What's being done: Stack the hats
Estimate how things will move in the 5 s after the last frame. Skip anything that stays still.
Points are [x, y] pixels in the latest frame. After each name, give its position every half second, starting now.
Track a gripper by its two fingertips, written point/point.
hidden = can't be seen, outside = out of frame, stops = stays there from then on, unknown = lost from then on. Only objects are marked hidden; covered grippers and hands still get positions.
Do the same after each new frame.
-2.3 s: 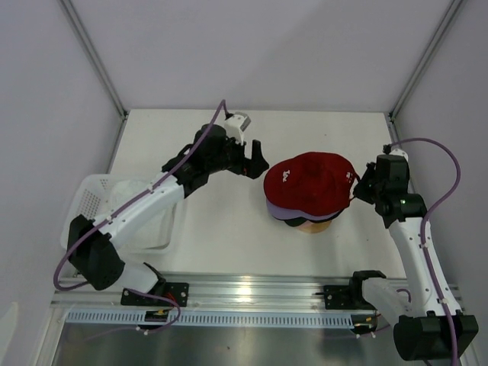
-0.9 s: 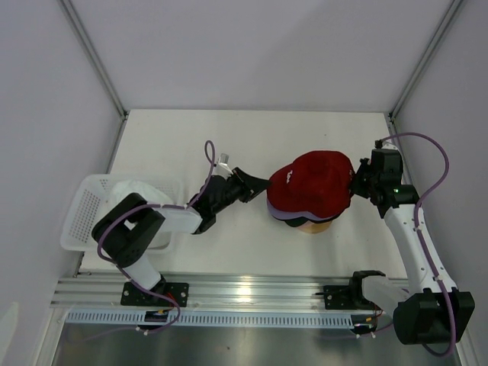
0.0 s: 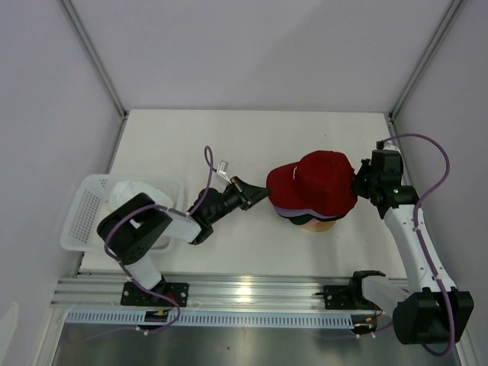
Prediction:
white baseball cap: [140, 213] [140, 213] [140, 213] [140, 213] [140, 213] [140, 213] [141, 213] [143, 213] [145, 196] [174, 176] [243, 167]
robot's left gripper: [271, 190]/[271, 190] [270, 198]/[270, 198] [272, 200]/[272, 200] [267, 201]/[269, 201] [238, 173]/[259, 174] [128, 179]/[147, 158] [127, 211]/[143, 189] [135, 222]/[147, 207] [141, 213]/[141, 213] [153, 160]/[153, 160] [231, 152]/[231, 152]
robot's right gripper: [352, 184]/[353, 185] [353, 185]/[353, 185] [353, 186]/[353, 186] [350, 182]/[372, 192] [362, 169]/[391, 182] [307, 155]/[332, 155] [300, 155]/[324, 154] [301, 154]/[326, 153] [304, 152]/[328, 151] [292, 142]/[313, 139] [287, 153]/[305, 149]

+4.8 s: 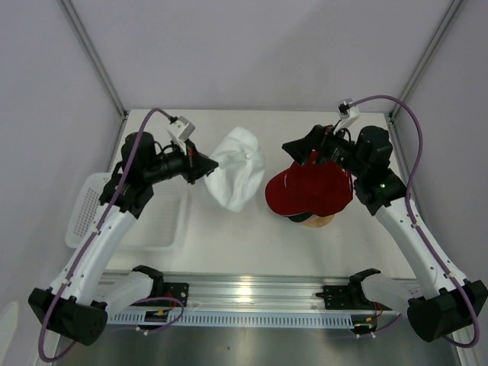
white baseball cap: [235, 169] [261, 162] [264, 166] [273, 161] [301, 174] [311, 179] [312, 174] stops
robot's left gripper: [217, 162]/[217, 162] [246, 152]/[246, 152] [250, 155]/[250, 155] [251, 146]/[251, 146] [281, 161]/[281, 161] [294, 161]/[294, 161] [291, 159]/[294, 161] [255, 164]/[278, 170] [252, 182]/[263, 176] [267, 176]/[273, 171] [274, 172]/[275, 171]
robot's right gripper: [284, 145]/[303, 139] [290, 159]/[307, 154] [291, 152]/[304, 148] [322, 145]/[322, 145] [360, 177]/[360, 177] [367, 186]/[367, 187] [360, 169]/[360, 170] [352, 176]/[352, 176] stops

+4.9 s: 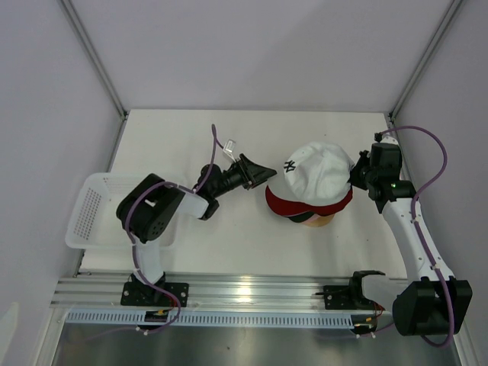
robot's left gripper: [273, 174]/[276, 171] [272, 171]/[272, 171] [269, 182]/[269, 182] [270, 187]/[270, 187] [263, 196]/[263, 196] [244, 213]/[244, 213] [246, 182]/[257, 181] [263, 191]/[268, 186] [271, 180]/[271, 180] [270, 178]/[270, 178] [266, 189]/[266, 189]

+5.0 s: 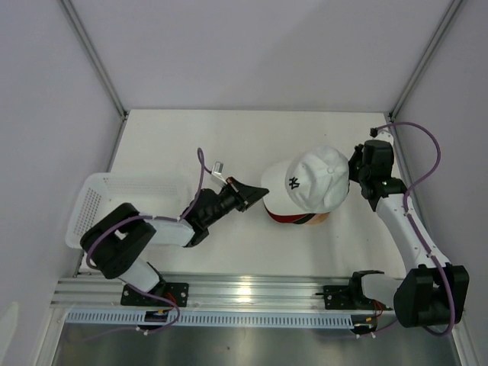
red baseball cap: [307, 188] [310, 184] [311, 182] [310, 181] [308, 180] stops
white baseball cap: [307, 181] [311, 176] [312, 175] [311, 174] [311, 172] stops
lavender cap: [307, 191] [310, 187] [310, 185] hidden hidden hidden hidden [307, 180] stops
dark green cap: [310, 194] [311, 190] [312, 188] [311, 187] [309, 186] stops
robot's left gripper: [267, 190]/[267, 190] [271, 186]/[271, 186] [270, 184]/[270, 184] [261, 213]/[261, 213] [244, 214]/[250, 211] [256, 176]/[266, 173] [266, 172]/[273, 168] [271, 166]/[271, 166] [267, 172]/[267, 172] [268, 177]/[268, 177] [267, 178]/[267, 178]

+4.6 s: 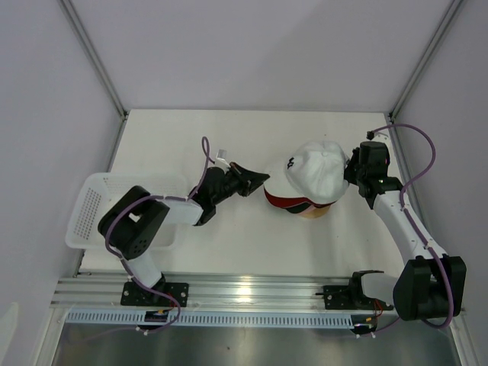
white baseball cap: [308, 173] [306, 173] [306, 172] [306, 172] [307, 169] [304, 168] [301, 168] stops
robot's left gripper: [268, 177]/[268, 177] [266, 179]/[266, 179] [265, 180]/[265, 180] [265, 183]/[265, 183] [266, 181]/[266, 181] [265, 179]/[265, 179] [266, 178]/[266, 178] [241, 190]/[261, 189] [227, 168]/[249, 171] [233, 170]/[254, 175] [235, 171]/[256, 176]
robot's right gripper: [346, 171]/[349, 172] [344, 169]/[349, 171] [344, 165]/[344, 165] [343, 162]/[343, 162] [343, 159]/[344, 159] [344, 163]/[344, 163] [341, 169]/[344, 170] [337, 157]/[363, 166] [342, 160]/[368, 169] [341, 157]/[361, 164] [338, 159]/[346, 161]

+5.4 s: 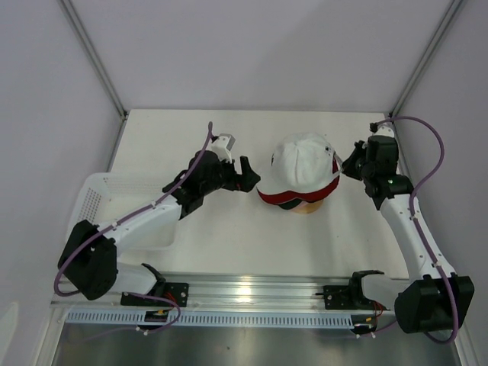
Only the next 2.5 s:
robot's left gripper: [237, 173]/[259, 177] [239, 172]/[260, 176] [237, 170]/[259, 174] [214, 152]/[238, 152] [180, 150]/[208, 149] [165, 170]/[193, 174]
robot's right gripper: [346, 163]/[346, 163] [340, 181]/[340, 181] [337, 178]/[362, 188] [354, 161]/[380, 173] [348, 140]/[374, 149] [344, 143]/[369, 149]

